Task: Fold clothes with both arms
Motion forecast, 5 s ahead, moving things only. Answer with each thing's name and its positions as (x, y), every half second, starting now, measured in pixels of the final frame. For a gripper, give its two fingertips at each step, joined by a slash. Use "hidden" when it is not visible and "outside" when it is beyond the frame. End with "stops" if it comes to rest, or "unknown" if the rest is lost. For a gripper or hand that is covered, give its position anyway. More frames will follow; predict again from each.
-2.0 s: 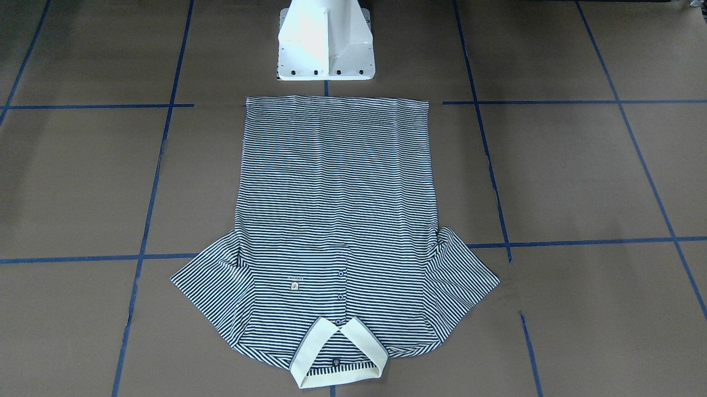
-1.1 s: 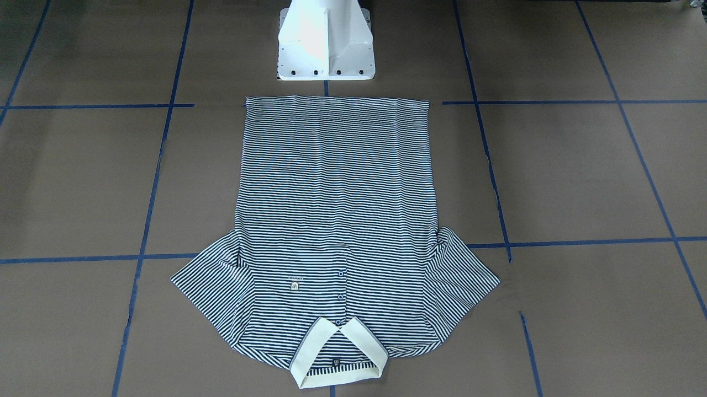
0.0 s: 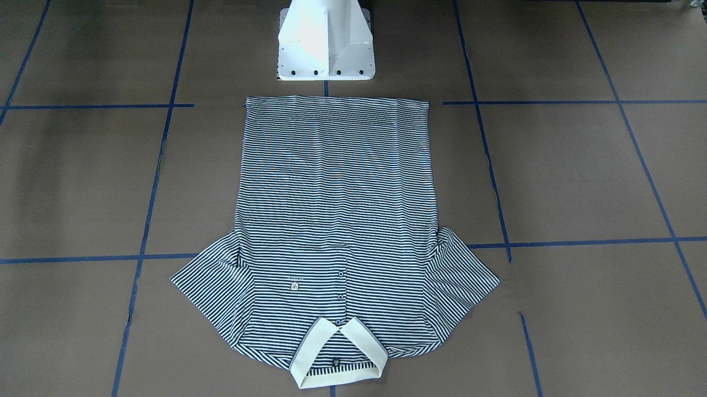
robot's right gripper: outside (77, 268)/(30, 268) (151, 289)/(118, 288) (181, 287)/(155, 287) (188, 285)/(164, 284) (192, 282)/(169, 281) (178, 284)/(177, 284) (193, 278)/(193, 278) (247, 281)/(246, 281) (276, 288)/(275, 288) (286, 289)/(283, 289)

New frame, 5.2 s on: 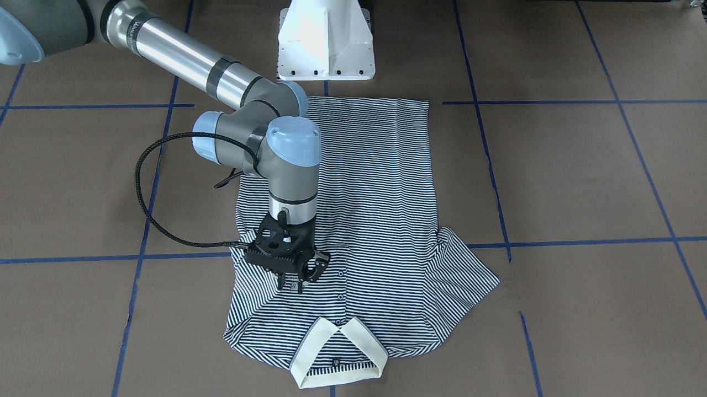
robot's left gripper: outside outside/(693, 165) (665, 223)/(614, 196) (569, 262)/(531, 255) (538, 289)/(510, 288) (513, 287)/(489, 286) (503, 283)/(481, 282) (500, 285)/(486, 284) (499, 285)/(486, 285) (496, 284)/(484, 283) (485, 281)/(484, 281)
robot's right gripper: (298, 291)/(284, 288) (292, 295)/(243, 288) (239, 289)/(185, 286) (125, 273)/(66, 280) (92, 256)/(33, 264) stops

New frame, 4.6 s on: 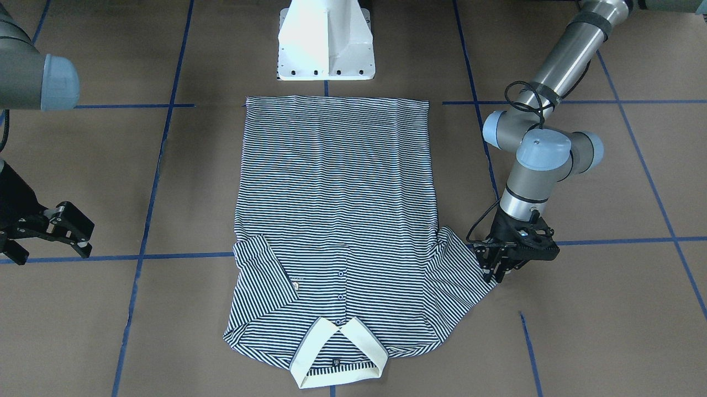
robot's left gripper: (495, 284)/(484, 283) (483, 280)/(482, 280) (457, 269)/(456, 269) (388, 265)/(387, 265) (393, 265)/(379, 266) (414, 229)/(371, 224) (417, 161)/(378, 153) (415, 117)/(381, 111) (415, 104)/(395, 103) (429, 106)/(411, 106) (431, 107)/(413, 107)
robot's right gripper: (87, 254)/(28, 261) (87, 254)/(28, 261) (87, 254)/(28, 260) (86, 253)/(27, 260) (89, 252)/(30, 258) (156, 221)/(104, 224) (256, 138)/(217, 138) (274, 90)/(244, 90) (277, 83)/(247, 83) stops

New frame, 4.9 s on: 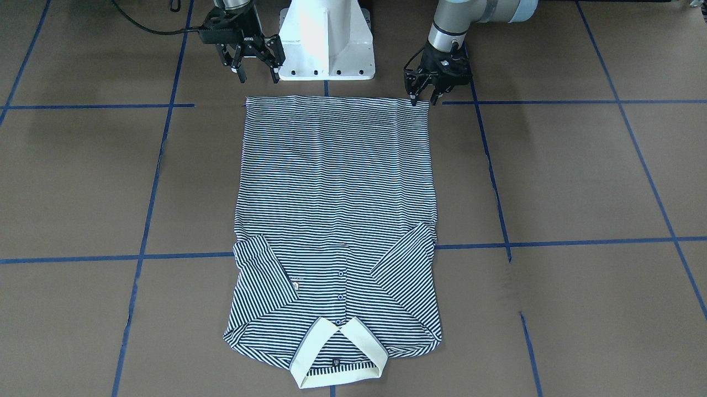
robot's left gripper: (431, 107)/(413, 107) (432, 108)/(414, 108) (432, 109)/(414, 109) (429, 109)/(416, 109) (421, 108)/(420, 108) (417, 104)/(417, 104) stops
robot's right gripper: (276, 83)/(246, 83) (275, 83)/(244, 83) (274, 83)/(244, 83) (275, 83)/(244, 83) (274, 84)/(244, 84) (273, 91)/(247, 89) (268, 99)/(247, 97) (265, 101)/(245, 99) stops

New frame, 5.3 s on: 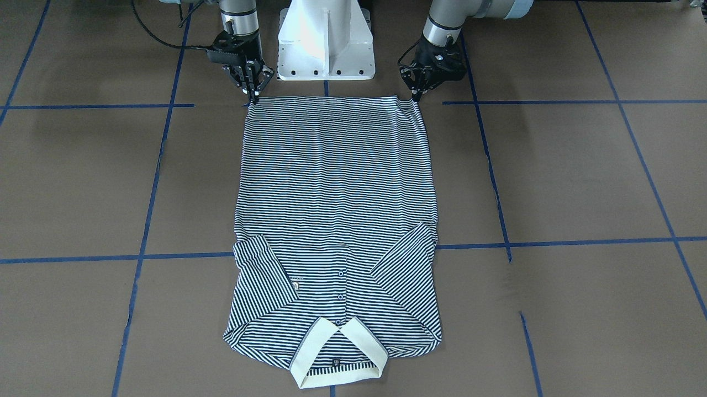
striped polo shirt with white collar: (336, 239) (334, 221) (333, 203) (332, 191) (335, 216) (338, 242) (338, 247) stops
robot's left gripper: (414, 103)/(414, 103) (412, 95)/(411, 95) (410, 37)/(409, 37) (409, 41)/(409, 41) (437, 103)/(437, 103) (457, 183)/(456, 183) (463, 257)/(462, 257) (467, 281)/(466, 281) (465, 273)/(451, 272) (471, 234)/(432, 225) (444, 183)/(419, 178)
robot's right gripper: (258, 104)/(252, 103) (255, 94)/(254, 94) (238, 51)/(238, 50) (233, 57)/(232, 57) (223, 113)/(222, 113) (222, 191)/(221, 191) (234, 271)/(233, 271) (226, 290)/(225, 290) (239, 289)/(220, 283) (227, 273)/(182, 269) (221, 265)/(176, 262)

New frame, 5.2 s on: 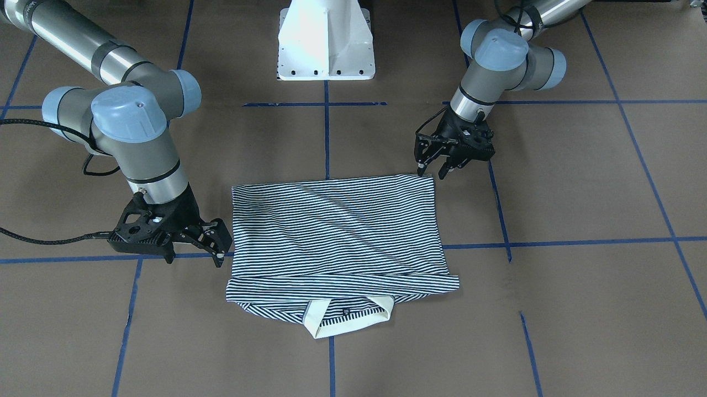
striped polo shirt with white collar: (339, 250) (339, 250) (339, 250) (339, 250) (340, 251) (363, 271) (386, 290) (394, 296) stops
robot's left gripper: (440, 179)/(416, 175) (436, 178)/(417, 175) (433, 178)/(414, 176) (428, 179)/(418, 178) (432, 182)/(431, 182) (482, 229)/(481, 229) (509, 326)/(509, 326) (542, 355)/(525, 353) (571, 346)/(520, 334) (574, 339)/(523, 327) (574, 338)/(524, 327)
robot's right gripper: (220, 265)/(175, 261) (217, 263)/(173, 260) (215, 263)/(170, 260) (214, 263)/(169, 260) (212, 264)/(168, 260) (211, 264)/(166, 260) (210, 264)/(165, 260) (227, 257)/(183, 253) (292, 276)/(254, 267) (316, 297)/(290, 290) (321, 301)/(296, 293)

